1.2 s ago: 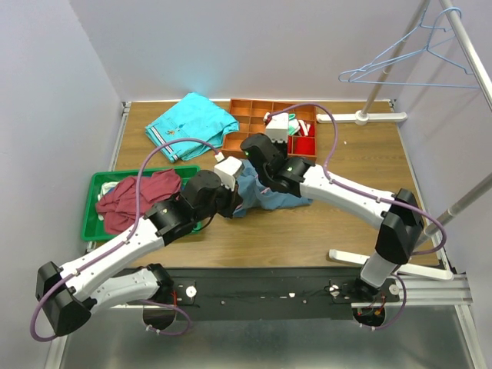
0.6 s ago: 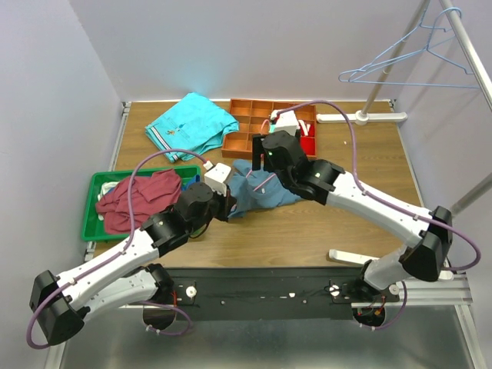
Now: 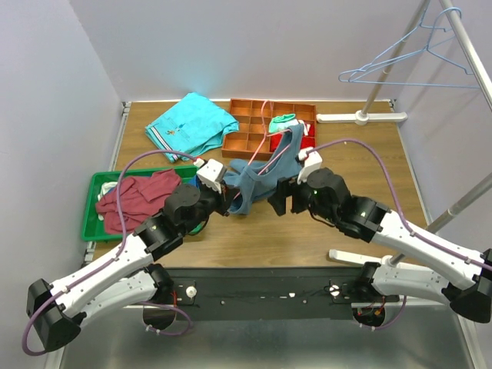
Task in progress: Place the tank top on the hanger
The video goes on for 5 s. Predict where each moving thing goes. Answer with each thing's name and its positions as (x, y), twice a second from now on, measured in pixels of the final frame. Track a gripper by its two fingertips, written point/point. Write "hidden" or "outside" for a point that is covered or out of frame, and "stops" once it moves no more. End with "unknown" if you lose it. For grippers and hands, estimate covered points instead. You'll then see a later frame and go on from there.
blue tank top: (265, 172) (271, 166) (290, 156) (319, 152) (346, 146) (359, 147) (365, 152) (379, 152) (392, 158) (401, 177) (404, 183)
pink wire hanger: (263, 155) (267, 146) (295, 122) (333, 104) (366, 96) (380, 97) (392, 102) (408, 103) (426, 111) (444, 126) (450, 135)
robot's left gripper: (239, 188)/(239, 188) (239, 182)/(239, 182) (256, 155)/(256, 155) (280, 135)/(280, 135) (307, 122)/(307, 122) (317, 120)/(317, 120) (329, 124)/(329, 124) (341, 119)/(341, 119) (360, 127)/(360, 127) (373, 138)/(373, 138) (377, 144)/(377, 144)
robot's right gripper: (269, 199)/(290, 190) (273, 220)/(293, 216) (269, 224)/(289, 220) (265, 226)/(284, 222) (257, 224)/(275, 218) (249, 223)/(266, 216) stops

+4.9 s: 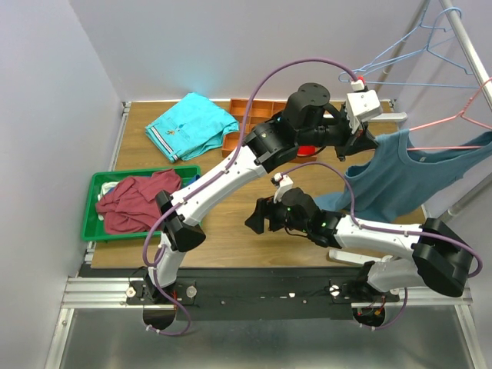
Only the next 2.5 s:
pink wire hanger: (450, 134) (446, 137) (441, 141) stops
robot's left gripper: (377, 143)/(377, 143) (376, 148)/(376, 148) (370, 137)/(379, 158) (316, 120)/(338, 144) (224, 165)/(251, 167) (216, 199)/(241, 199)
robot's right gripper: (246, 222)/(263, 216) (246, 222)/(263, 216) (247, 221)/(264, 215) (249, 221)/(267, 215) (253, 215)/(274, 209) (262, 210)/(284, 205)

